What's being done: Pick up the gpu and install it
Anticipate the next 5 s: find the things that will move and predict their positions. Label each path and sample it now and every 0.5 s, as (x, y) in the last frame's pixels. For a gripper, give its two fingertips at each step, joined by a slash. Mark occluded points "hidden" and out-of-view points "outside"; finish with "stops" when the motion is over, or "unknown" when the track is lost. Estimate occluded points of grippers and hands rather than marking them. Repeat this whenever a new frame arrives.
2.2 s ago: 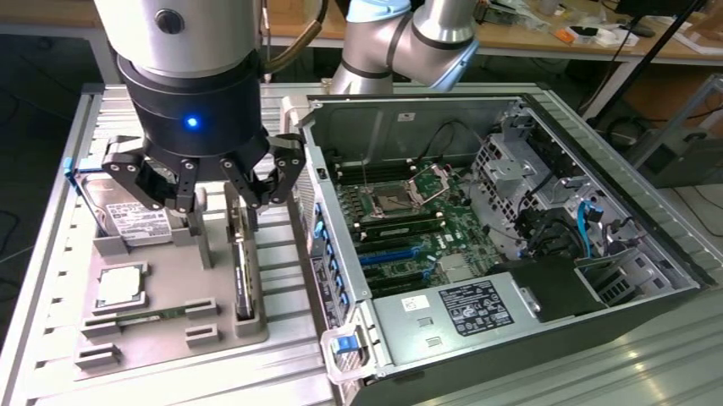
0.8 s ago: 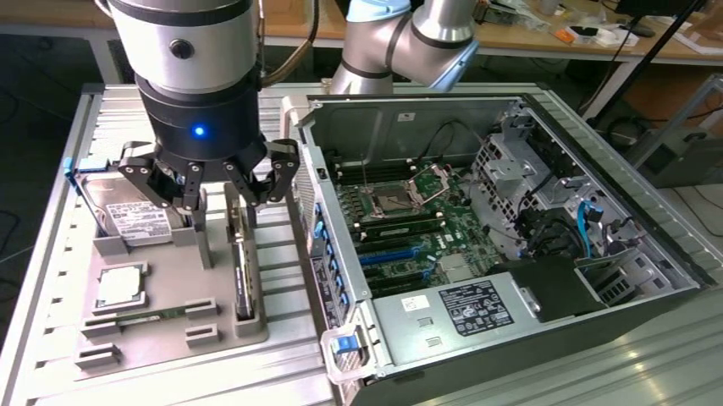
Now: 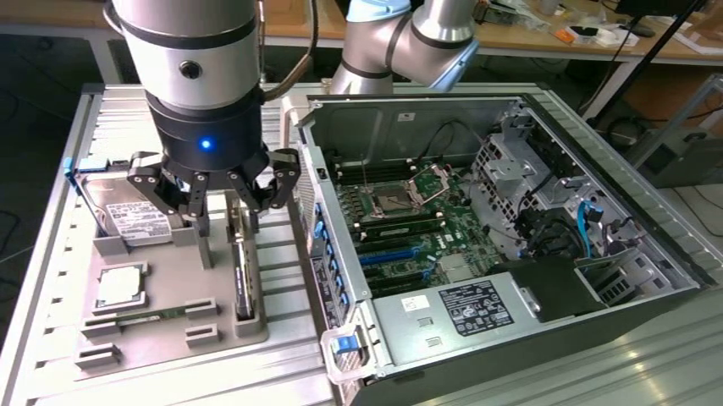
gripper: (252, 224)/(207, 227) (255, 229)/(212, 232) (259, 234)/(216, 237) (260, 239)/(218, 242) (260, 243)/(219, 247) (260, 248)/(220, 251) (260, 252)/(220, 255) (260, 256)/(221, 260) (260, 260)/(222, 264) stops

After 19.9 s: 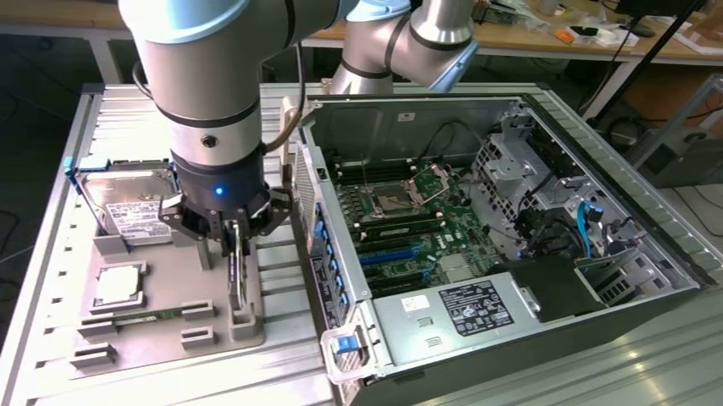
graphics card: (236, 255) (236, 253) (236, 253) (236, 253) (236, 253) (236, 252) (235, 249) (234, 246) (234, 243) (234, 240) (233, 236)
gripper: (244, 248)/(229, 249) (244, 246)/(229, 248) (244, 246)/(228, 247) (243, 246)/(228, 247) (243, 246)/(228, 247) (243, 245)/(228, 247) (243, 241)/(228, 243) (243, 236)/(227, 237) (242, 233)/(226, 234) (242, 228)/(226, 230) (241, 222)/(225, 223)

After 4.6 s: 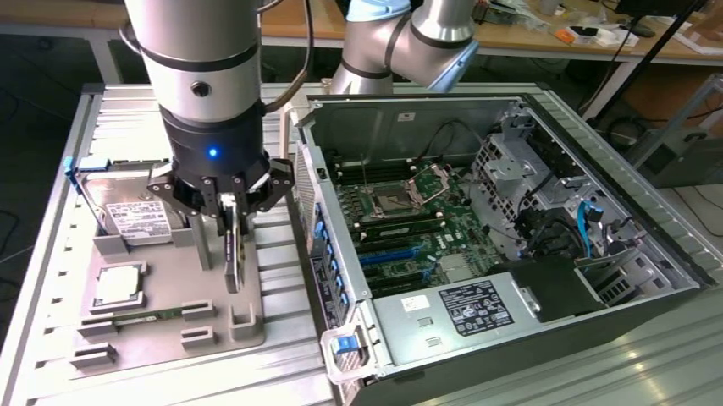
graphics card: (234, 239) (232, 235) (231, 231) (231, 227) (230, 223) (230, 220) (229, 217) (228, 214) (228, 211) stops
gripper: (242, 227)/(226, 228) (241, 221)/(224, 222) (240, 216)/(223, 217) (240, 211)/(223, 212) (239, 207)/(222, 208) (239, 202)/(221, 203) (238, 198)/(221, 199) (238, 196)/(220, 197) (238, 193)/(220, 194) stops

